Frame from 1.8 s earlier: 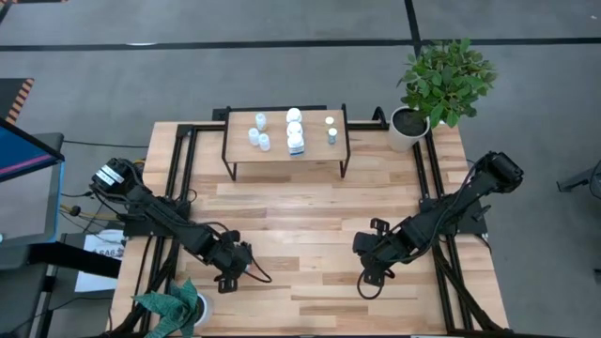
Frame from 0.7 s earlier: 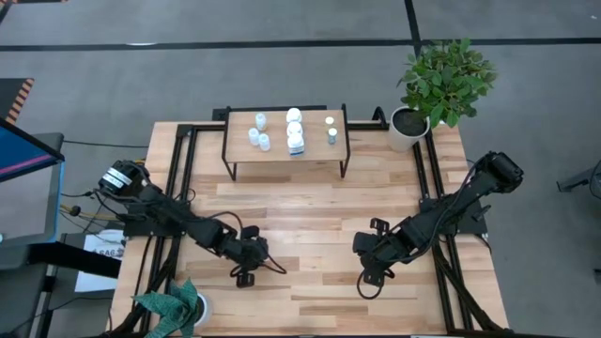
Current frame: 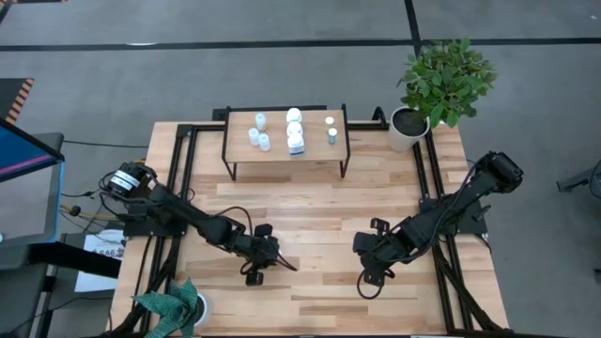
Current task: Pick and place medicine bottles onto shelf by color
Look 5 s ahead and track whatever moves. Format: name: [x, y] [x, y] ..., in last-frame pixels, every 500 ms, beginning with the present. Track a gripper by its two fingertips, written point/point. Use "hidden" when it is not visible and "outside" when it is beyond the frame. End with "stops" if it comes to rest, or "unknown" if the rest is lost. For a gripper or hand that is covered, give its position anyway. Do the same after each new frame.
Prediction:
pink bottle with white cap: [273, 260] [280, 257] [289, 249] [292, 247] [292, 247] [295, 245] stops
robot's left gripper: [276, 262]/[276, 264] [282, 260]/[281, 262] [292, 257]/[292, 259] [290, 257]/[289, 259] [289, 256]/[289, 258] [295, 251]/[294, 253] [297, 248]/[296, 249] [285, 252]/[285, 253] [251, 236]/[250, 238] [238, 232]/[238, 234] [237, 230]/[236, 232]
robot's right gripper: [361, 260]/[363, 252] [361, 260]/[362, 252] [361, 260]/[362, 253] [361, 260]/[362, 253] [361, 261]/[362, 253] [361, 261]/[363, 254] [361, 261]/[363, 254] [357, 262]/[359, 254] [322, 250]/[322, 241] [306, 236]/[307, 218] [302, 247]/[303, 230]

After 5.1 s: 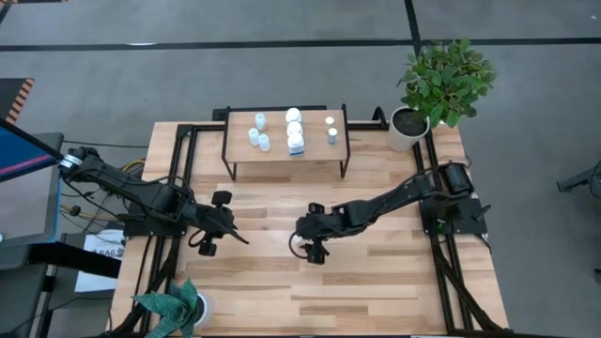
pink bottle with white cap: [299, 242] hidden hidden hidden hidden hidden hidden hidden hidden hidden [330, 146]
robot's right gripper: [301, 248]/[302, 230] [298, 246]/[299, 230] [297, 245]/[298, 232] [297, 241]/[298, 235] [310, 205]/[311, 198] [332, 159]/[336, 153] [329, 150]/[333, 145] [326, 148]/[330, 143] [325, 150]/[332, 141] [329, 145]/[336, 133] [360, 164]/[366, 151]

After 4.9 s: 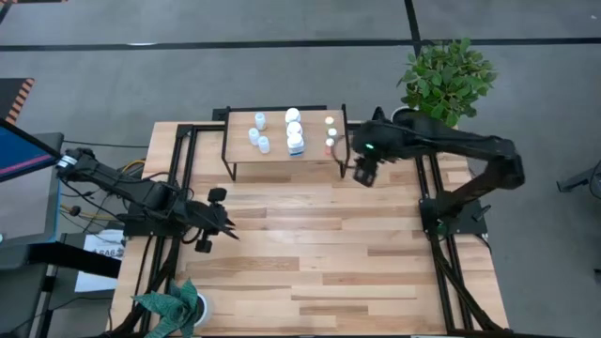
robot's left gripper: [234, 226]/[233, 228] [247, 212]/[247, 214] [247, 199]/[247, 201] [243, 196]/[243, 198] [236, 194]/[236, 196] stops
robot's right gripper: [351, 160]/[358, 146] [380, 186]/[383, 171] [397, 189]/[397, 174] [394, 194]/[394, 180] [393, 202]/[392, 188] [397, 203]/[395, 193] [392, 222]/[387, 208] [387, 228]/[382, 214] [383, 226]/[379, 211] [380, 221]/[377, 207] [377, 213]/[375, 198]

